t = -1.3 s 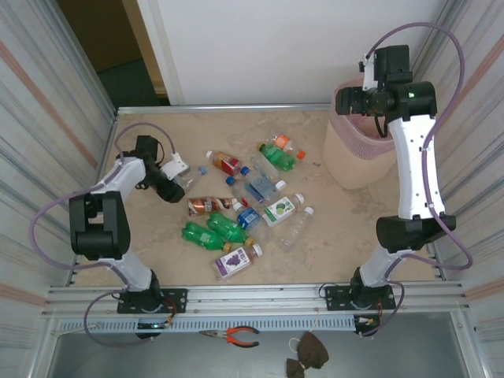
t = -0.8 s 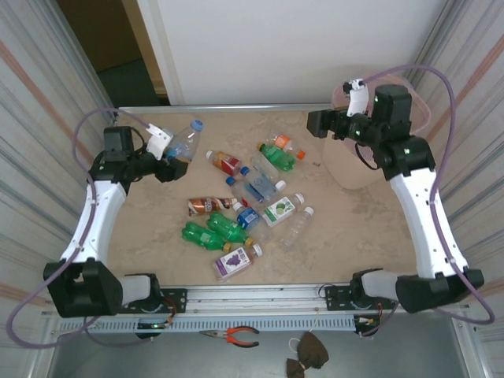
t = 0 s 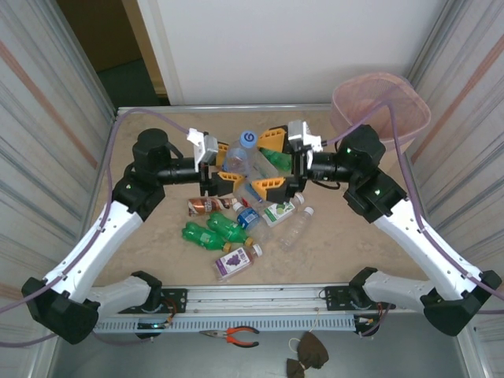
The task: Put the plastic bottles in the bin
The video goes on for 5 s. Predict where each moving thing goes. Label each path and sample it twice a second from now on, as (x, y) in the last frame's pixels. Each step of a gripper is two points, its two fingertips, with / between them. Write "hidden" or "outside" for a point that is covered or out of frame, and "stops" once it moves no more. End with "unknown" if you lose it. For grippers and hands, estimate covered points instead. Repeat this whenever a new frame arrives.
clear bottle with blue cap: (239, 160) (240, 162) (240, 165) (241, 167) (269, 129) (346, 86) (371, 94) (361, 120) hidden hidden hidden
robot's left gripper: (240, 158)/(244, 178) (251, 169)/(251, 191) (249, 166)/(250, 189) (249, 163)/(250, 189) (235, 156)/(243, 190) (220, 154)/(237, 179) (218, 160)/(236, 179) (220, 172)/(237, 189) (222, 174)/(238, 189) (222, 175)/(238, 190) (218, 176)/(235, 189)
robot's right gripper: (254, 181)/(258, 143) (240, 184)/(245, 143) (233, 184)/(237, 155) (234, 178)/(238, 156) (251, 147)/(261, 130) (337, 87)/(355, 83) (361, 99)/(377, 97) (351, 134)/(364, 131) (339, 153)/(351, 150) (333, 152)/(350, 149) (333, 143)/(354, 141)

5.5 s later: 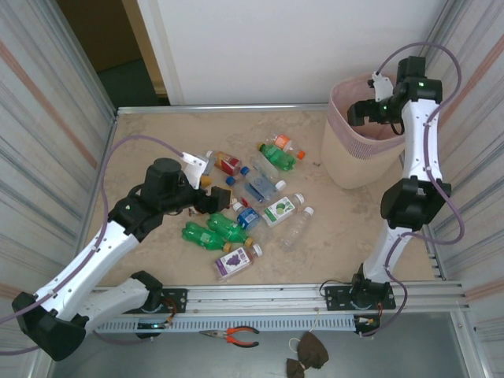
green bottle with yellow cap: (205, 237) (205, 237) (205, 237) (205, 237) (205, 241) (191, 235) (183, 204) (202, 177) (230, 172) (236, 167) (241, 163)
robot's left gripper: (213, 182)/(231, 193) (208, 200)/(226, 205) (187, 223)/(208, 215) (184, 242)/(198, 223) (191, 248)/(199, 231) (178, 241)/(183, 225) (168, 195)/(178, 186) (198, 155)/(206, 165) (242, 152)/(244, 172) (249, 146)/(251, 166) (249, 145)/(251, 165)
robot's right gripper: (351, 120)/(377, 117) (351, 111)/(379, 108) (334, 122)/(363, 114) (326, 130)/(354, 120) (319, 133)/(347, 121) (314, 133)/(342, 120) (293, 155)/(313, 141) (277, 173)/(286, 149) (256, 188)/(257, 160) (241, 186)/(242, 165) (241, 182)/(242, 166)

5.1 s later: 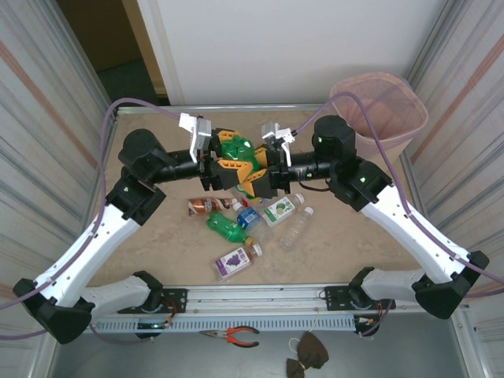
green bottle with yellow cap: (243, 162) (271, 136) (338, 105) (373, 104) (374, 122) (367, 132) hidden hidden (368, 137) (368, 137) hidden
robot's left gripper: (249, 144)/(251, 166) (228, 137)/(238, 164) (223, 147)/(236, 168) (224, 148)/(237, 168) (229, 153)/(242, 170) (230, 157)/(242, 172) (228, 162)/(240, 175) (225, 170)/(238, 182) (227, 186)/(240, 199) (235, 221)/(248, 238) (225, 247)/(239, 267)
robot's right gripper: (241, 182)/(242, 166) (267, 147)/(274, 136) (334, 101)/(349, 97) (370, 102)/(386, 100) (369, 131)/(383, 128) (362, 149)/(375, 146) (359, 151)/(377, 147) (360, 142)/(383, 137) (363, 121)/(389, 117) (355, 110)/(381, 108) (348, 121)/(374, 118)

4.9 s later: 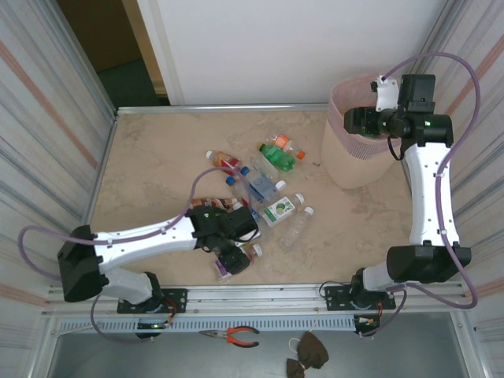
bottle with purple grape label: (236, 262) (236, 262) (237, 263) (238, 264) (248, 262) (267, 224) (274, 191) (277, 185) (277, 182) (276, 179) (291, 165)
robot's left gripper: (227, 244)/(240, 264) (216, 256)/(232, 276) (218, 268)/(233, 285) (220, 271)/(232, 286) (229, 269)/(240, 285) (255, 235)/(265, 252) (276, 194)/(280, 216) (285, 191)/(284, 215) (284, 187)/(285, 212) (282, 187)/(282, 212) (264, 177)/(268, 208)
robot's right gripper: (349, 119)/(375, 116) (349, 120)/(375, 118) (347, 124)/(373, 121) (345, 124)/(372, 121) (338, 125)/(364, 119) (324, 132)/(347, 124) (309, 161)/(321, 136) (290, 203)/(289, 164) (275, 201)/(277, 173) (273, 199)/(274, 175) (275, 183)/(282, 161)

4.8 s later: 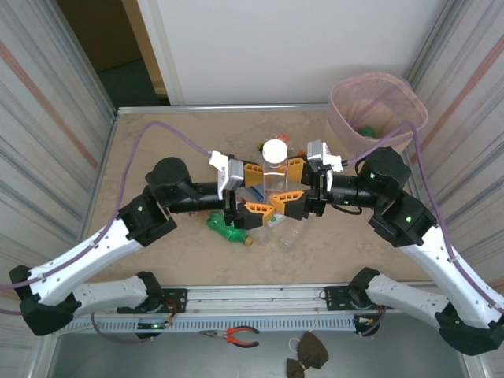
bottle with purple grape label: (275, 178) (316, 145) (358, 112) (376, 98) (366, 108) (363, 114) (362, 116) (360, 116) (352, 124) stops
robot's left gripper: (273, 180)/(276, 210) (256, 178)/(263, 207) (252, 180)/(262, 207) (250, 183)/(260, 209) (244, 185)/(255, 210) (241, 182)/(253, 206) (236, 182)/(249, 204) (229, 181)/(242, 203) (228, 182)/(242, 204) (229, 182)/(245, 199) (216, 181)/(234, 195)
robot's right gripper: (272, 195)/(275, 172) (297, 140)/(312, 126) (356, 95)/(375, 98) (371, 95)/(380, 111) (356, 97)/(361, 114) (350, 119)/(353, 135) (352, 113)/(353, 129) (355, 110)/(354, 133) (365, 97)/(363, 123) (362, 87)/(367, 112) (355, 87)/(371, 102)

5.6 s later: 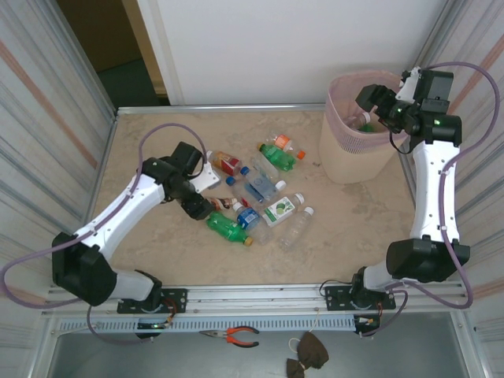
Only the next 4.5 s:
brown coffee bottle: (211, 205) (211, 205) (212, 205) (209, 204) (207, 202) (208, 203) (207, 197) (206, 171) (214, 147) (237, 151)
robot's left gripper: (193, 194)/(206, 211) (191, 199)/(203, 215) (196, 201)/(207, 214) (193, 202)/(203, 212) (188, 201)/(201, 212) (194, 210)/(206, 220) (194, 208)/(204, 216) (196, 181)/(206, 188) (217, 157)/(223, 166) (246, 161)/(245, 178)
robot's right gripper: (361, 98)/(378, 111) (361, 98)/(379, 112) (359, 98)/(376, 111) (359, 99)/(376, 113) (359, 100)/(375, 113) (358, 103)/(374, 117) (358, 102)/(375, 117) (351, 104)/(366, 114) (309, 118)/(321, 107) (273, 147)/(277, 123)

